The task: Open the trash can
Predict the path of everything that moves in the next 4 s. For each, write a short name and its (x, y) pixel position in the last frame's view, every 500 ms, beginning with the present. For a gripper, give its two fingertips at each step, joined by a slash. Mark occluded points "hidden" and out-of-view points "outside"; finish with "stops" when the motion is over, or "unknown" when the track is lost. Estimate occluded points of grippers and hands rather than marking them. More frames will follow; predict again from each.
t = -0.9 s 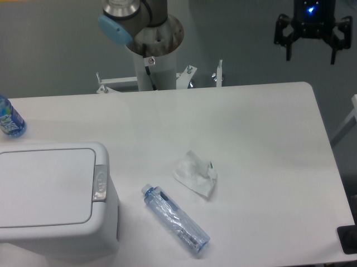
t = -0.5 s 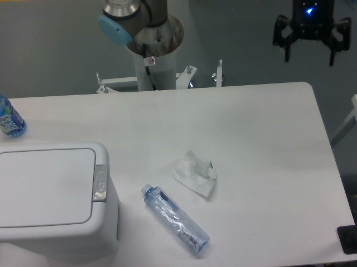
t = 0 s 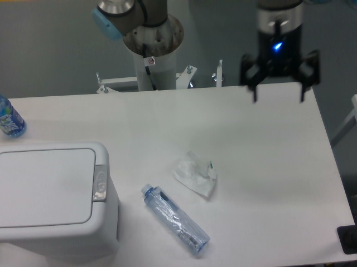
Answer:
white trash can lid: (46, 187) (46, 187) (46, 187) (46, 187) (46, 187) (46, 187) (35, 186) (21, 184) (6, 181)
gripper: (302, 99)/(259, 99) (223, 147)/(180, 150) (184, 171)/(139, 169) (161, 187)/(116, 182) (153, 188)/(108, 183) (152, 188)/(108, 183) (153, 188)/(108, 184) (153, 189)/(109, 184) (186, 178)/(137, 176)

